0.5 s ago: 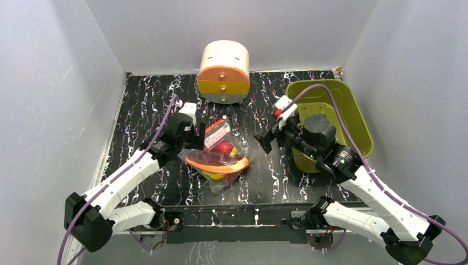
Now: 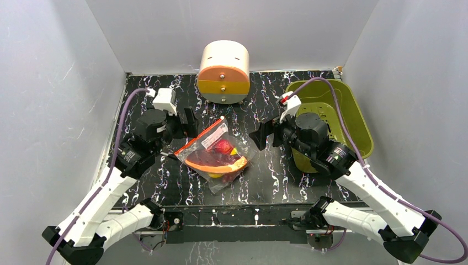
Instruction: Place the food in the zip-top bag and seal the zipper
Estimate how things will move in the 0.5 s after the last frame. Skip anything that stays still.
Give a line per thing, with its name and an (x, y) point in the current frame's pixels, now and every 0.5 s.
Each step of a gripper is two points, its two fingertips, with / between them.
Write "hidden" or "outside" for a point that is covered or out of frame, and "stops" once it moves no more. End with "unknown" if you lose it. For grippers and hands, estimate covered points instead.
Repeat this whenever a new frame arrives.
robot's right gripper: (249, 133)/(268, 123) (252, 119)/(272, 116)

